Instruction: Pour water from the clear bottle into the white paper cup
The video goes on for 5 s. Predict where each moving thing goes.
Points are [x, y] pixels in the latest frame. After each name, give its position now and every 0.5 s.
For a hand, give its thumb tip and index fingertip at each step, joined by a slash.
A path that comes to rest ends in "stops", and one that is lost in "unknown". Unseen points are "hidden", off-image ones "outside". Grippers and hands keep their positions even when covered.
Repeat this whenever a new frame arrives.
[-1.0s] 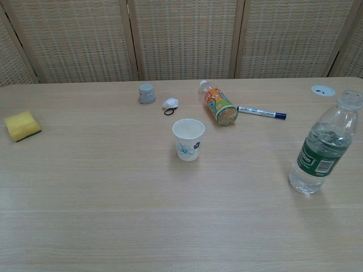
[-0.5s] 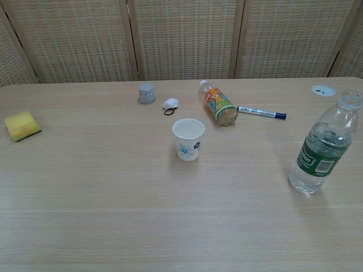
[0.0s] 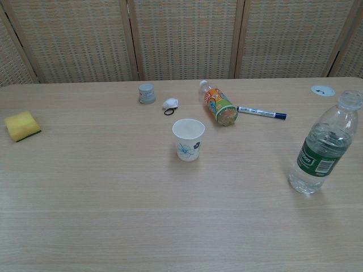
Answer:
clear water bottle with green label: [324, 146] [324, 146] [319, 148] [313, 149] [310, 137] [301, 111] [281, 99] [256, 98] [247, 98] [250, 97] [254, 98]
right five-fingered robot hand: outside [349, 181]/[335, 122] [313, 173]/[289, 122] [300, 176]/[283, 127] [290, 161]/[281, 134] [280, 137]/[275, 117] [270, 126]/[266, 105] [254, 124]/[250, 102] [247, 122]/[243, 99] [254, 120]/[248, 97] [259, 119]/[252, 97]

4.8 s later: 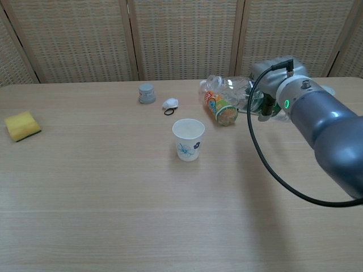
clear water bottle with green label: [254, 97] [254, 99] [254, 100] [255, 99] [257, 99] [257, 99] [257, 98] [249, 97] [248, 93] [259, 94] [262, 103]
right five-fingered robot hand: [259, 119]/[252, 96] [259, 120]/[252, 98] [260, 120]/[253, 98] [263, 119]/[254, 98] [265, 118]/[256, 98] [266, 117]/[257, 98] [265, 118]/[256, 97] [255, 120]/[248, 98] [241, 116]/[242, 95] [240, 114]/[245, 94] [242, 123]/[248, 103]

